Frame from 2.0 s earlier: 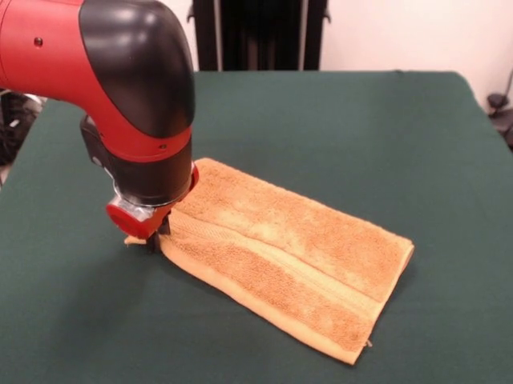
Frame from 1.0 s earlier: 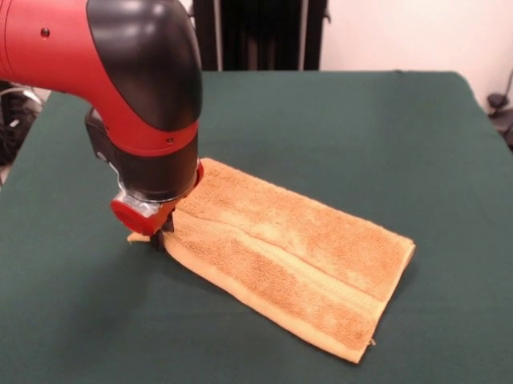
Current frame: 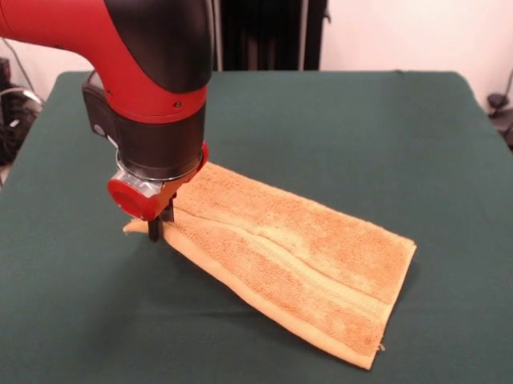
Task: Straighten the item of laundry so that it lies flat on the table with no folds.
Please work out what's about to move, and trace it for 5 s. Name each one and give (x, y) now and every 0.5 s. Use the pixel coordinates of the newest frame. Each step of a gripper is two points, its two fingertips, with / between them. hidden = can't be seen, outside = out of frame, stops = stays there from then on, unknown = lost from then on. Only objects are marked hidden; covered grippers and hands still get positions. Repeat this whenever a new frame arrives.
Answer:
gripper: (167, 229)/(167, 229) (167, 229)/(167, 229) (168, 228)/(168, 228) (172, 215)/(172, 215) (171, 203)/(171, 203) (172, 200)/(172, 200) (181, 205)/(181, 205) (188, 203)/(188, 203) (204, 196)/(204, 196) (210, 192)/(210, 192) (213, 192)/(213, 192)

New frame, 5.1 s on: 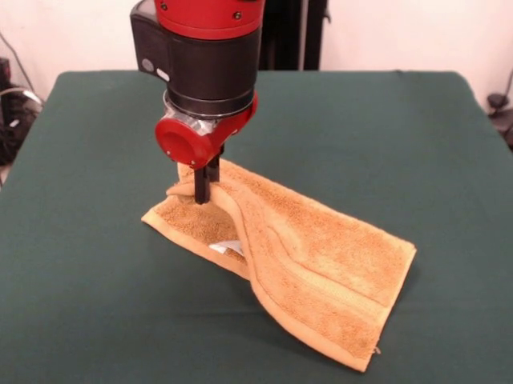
orange towel: (286, 253) (286, 254) (286, 253) (284, 247) (285, 247) (283, 248) (281, 246) (275, 237) (267, 226) (263, 222) (263, 224)
gripper: (212, 193)/(212, 193) (216, 196)/(216, 196) (214, 189)/(214, 189) (208, 175)/(208, 175) (209, 173)/(209, 173) (203, 173)/(203, 173) (204, 161)/(204, 161) (216, 136)/(216, 136) (221, 105)/(221, 105) (214, 96)/(214, 96) (216, 101)/(216, 101)

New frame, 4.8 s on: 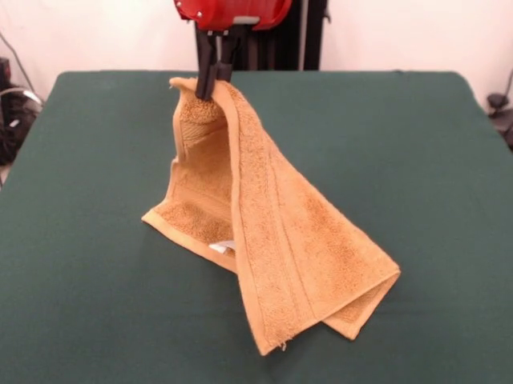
orange towel: (262, 222) (263, 227) (265, 232) (267, 234) (270, 233) (271, 230) (271, 230) stops
gripper: (215, 97)/(215, 97) (217, 110)/(217, 110) (210, 131)/(210, 131) (222, 132)/(222, 132) (243, 121)/(243, 121) (245, 114)/(245, 114) (245, 115)/(245, 115) (245, 116)/(245, 116) (245, 114)/(245, 114) (256, 107)/(256, 107) (257, 105)/(257, 105)

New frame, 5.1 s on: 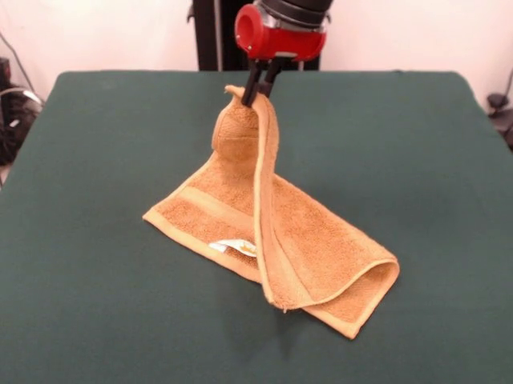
orange towel: (270, 226) (270, 224) (272, 222) (273, 219) (272, 218) (271, 218) (273, 218) stops
gripper: (257, 104)/(257, 104) (259, 102)/(259, 102) (275, 98)/(275, 98) (283, 95)/(283, 95) (274, 92)/(274, 92) (268, 93)/(268, 93) (279, 95)/(279, 95) stops

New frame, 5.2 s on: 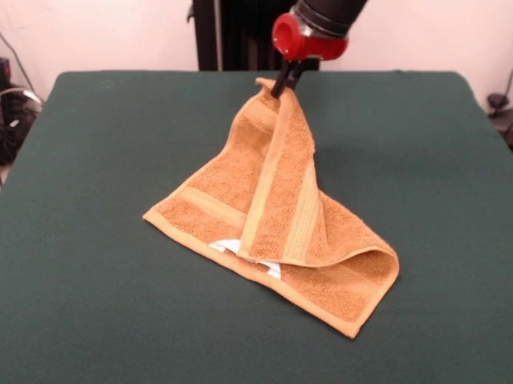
gripper: (284, 96)/(284, 96) (285, 100)/(285, 100) (292, 102)/(282, 102) (297, 102)/(277, 102) (304, 97)/(282, 96) (321, 62)/(296, 61) (327, 41)/(300, 42) (312, 48)/(282, 50) (289, 66)/(257, 67) (292, 70)/(261, 71) (290, 79)/(258, 80)

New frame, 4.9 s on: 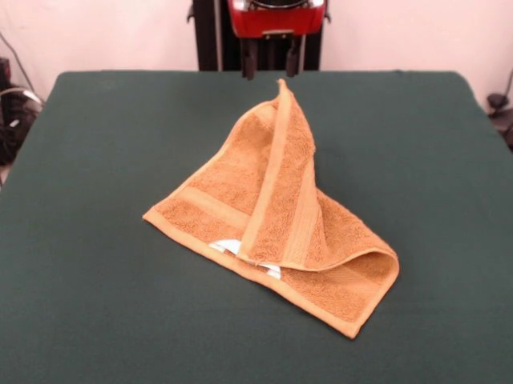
gripper: (291, 75)/(259, 76) (287, 98)/(254, 99) (283, 130)/(251, 132) (281, 150)/(249, 152) (281, 161)/(248, 162) (281, 175)/(247, 176) (278, 186)/(243, 187) (260, 196)/(226, 196) (255, 207)/(221, 207) (258, 214)/(226, 214) (259, 219)/(227, 220)

